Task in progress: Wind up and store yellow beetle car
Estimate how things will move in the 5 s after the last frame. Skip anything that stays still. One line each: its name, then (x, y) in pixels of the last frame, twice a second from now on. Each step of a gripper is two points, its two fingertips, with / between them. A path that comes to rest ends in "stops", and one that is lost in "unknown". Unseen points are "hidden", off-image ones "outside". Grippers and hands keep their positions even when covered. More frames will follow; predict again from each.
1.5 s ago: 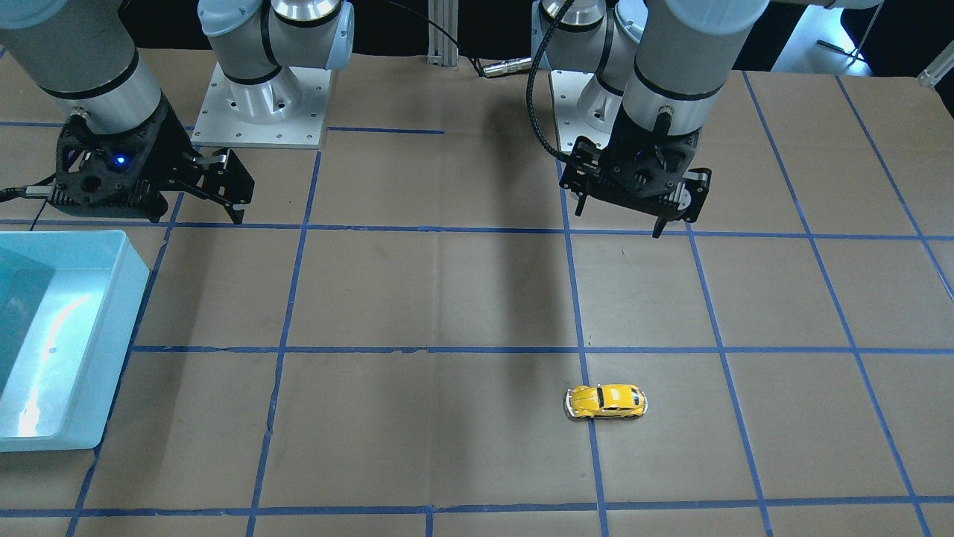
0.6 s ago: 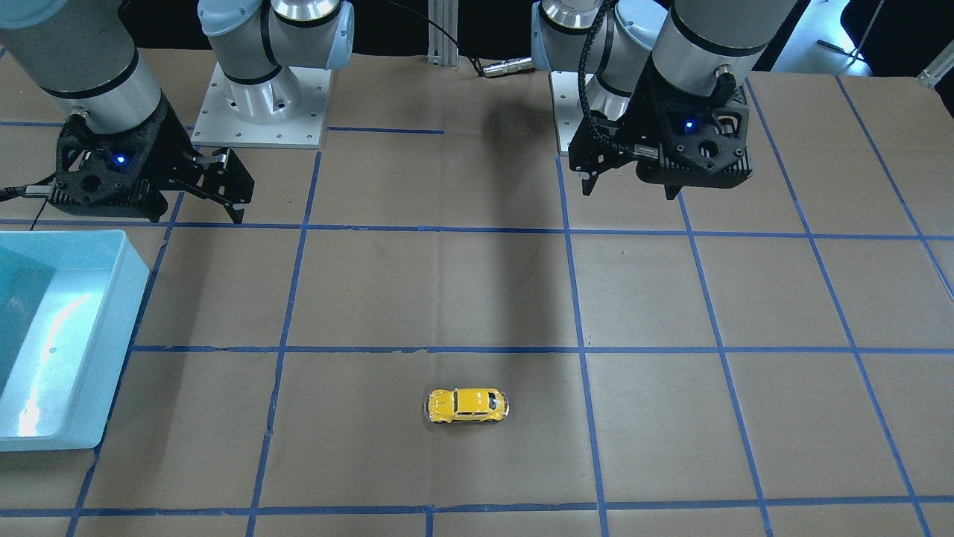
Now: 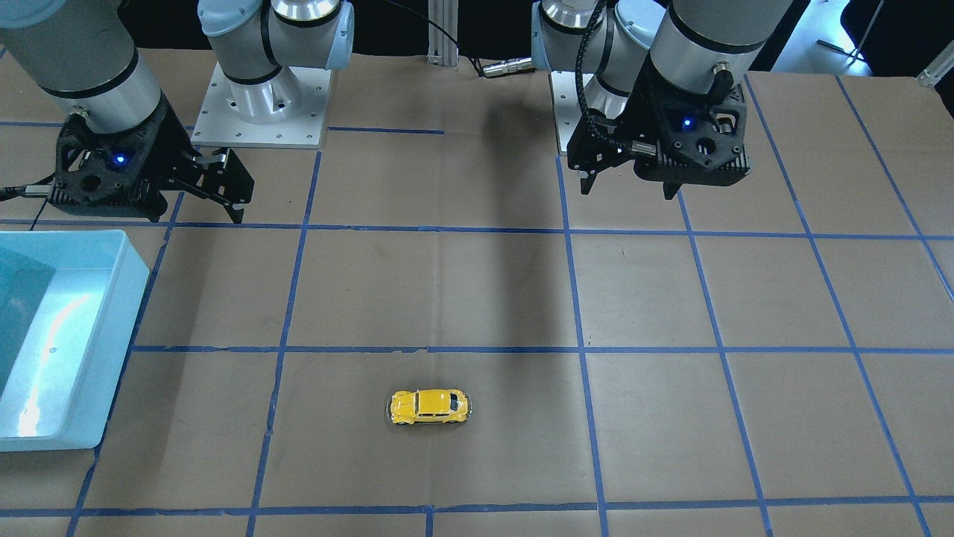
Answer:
yellow beetle toy car: (429, 406) (426, 406) (423, 406) (422, 406) (422, 406) (422, 406) (422, 406) (422, 406) (420, 406) (398, 406) (290, 394)
robot's left gripper: (662, 193)/(587, 188) (663, 192)/(587, 185) (668, 196)/(594, 184) (677, 187)/(603, 177) (680, 190)/(606, 180) stops
robot's right gripper: (236, 217)/(161, 215) (244, 224)/(170, 224) (288, 287)/(214, 306) (366, 338)/(312, 386) (400, 358)/(382, 416) (420, 373)/(412, 430) (423, 382)/(416, 438) (431, 377)/(423, 432) (430, 383)/(422, 420) (416, 390)/(408, 419) (303, 374)/(281, 405)

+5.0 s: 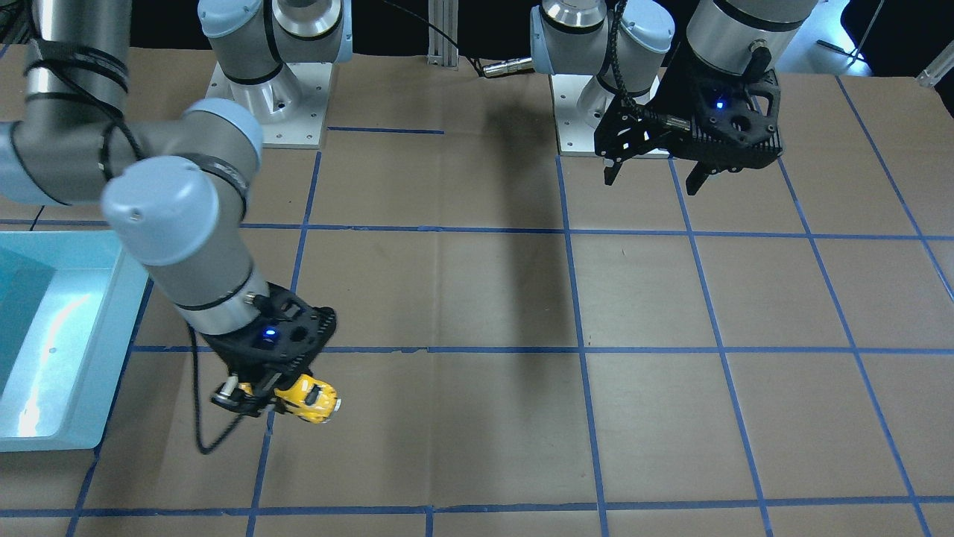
yellow beetle toy car: (297, 395) (164, 358) (31, 320) (9, 314) (16, 317) (24, 319) (36, 320) (47, 321) (55, 322) stops
robot's right gripper: (311, 376)/(290, 406) (158, 327)/(119, 348) (39, 298)/outside outside (24, 309)/outside (46, 320)/(16, 318) (53, 323)/(23, 320) (34, 322)/outside (14, 311)/outside (119, 278)/(43, 262) (247, 250)/(169, 239)

